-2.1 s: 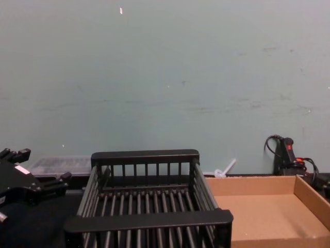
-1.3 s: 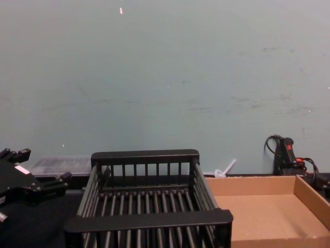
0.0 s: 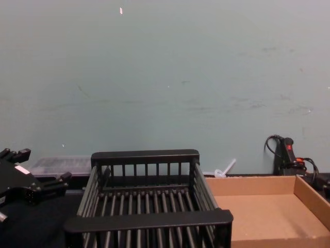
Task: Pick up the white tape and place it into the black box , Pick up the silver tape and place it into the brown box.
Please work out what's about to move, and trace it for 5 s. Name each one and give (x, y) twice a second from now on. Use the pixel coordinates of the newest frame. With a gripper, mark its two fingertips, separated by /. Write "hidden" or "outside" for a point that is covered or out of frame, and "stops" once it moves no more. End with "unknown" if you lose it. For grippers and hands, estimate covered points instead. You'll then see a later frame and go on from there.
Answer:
right gripper: (327, 192)/(325, 186) (322, 195)/(319, 190) (320, 209)/(311, 197) (316, 247)/(301, 234) outside outside outside outside outside outside outside

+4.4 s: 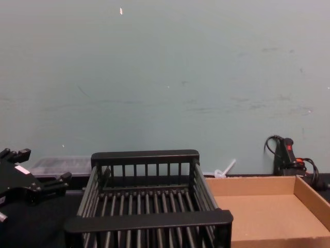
silver tape roll: hidden hidden hidden (306, 236) (296, 192) (281, 171) (266, 178) (263, 195) (263, 216) stops
right gripper: outside outside outside (314, 223)/(312, 219) (305, 180)/(304, 177) (289, 159)/(288, 156) (272, 167)/(271, 165) (269, 185)/(268, 183) (268, 185)/(265, 183) (260, 187)/(257, 185) (257, 188)/(253, 185)

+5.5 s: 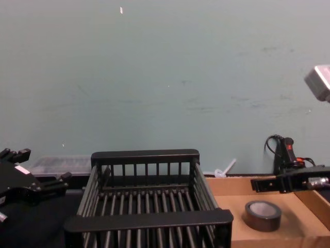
right gripper: (257, 187)/(253, 184) (275, 189)/(266, 186) (300, 218)/(286, 211) outside outside outside outside outside outside outside outside

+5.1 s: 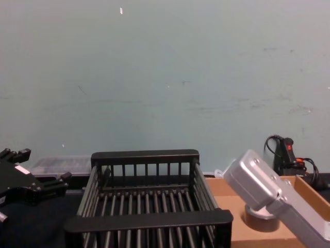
white tape roll: hidden hidden hidden hidden hidden hidden (188, 228) (188, 194) (174, 176) (168, 178) (165, 194)
right gripper: outside outside outside outside outside outside (197, 208)/(202, 201) (197, 177)/(202, 171) (185, 162)/(190, 158) (177, 160)/(184, 155) (171, 168)/(183, 159)

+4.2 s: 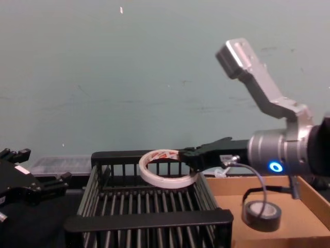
white tape roll: (169, 169) (167, 185) (164, 201) (162, 216) stops
right gripper: (180, 156)/(185, 152) (174, 163)/(184, 157) (168, 171)/(183, 161) (162, 178)/(182, 165) (159, 179)/(186, 163) (170, 174)/(199, 156) (203, 160)/(234, 141) (256, 155)/(290, 138) (285, 166)/(322, 143) (289, 171)/(326, 146) (288, 173)/(325, 147)

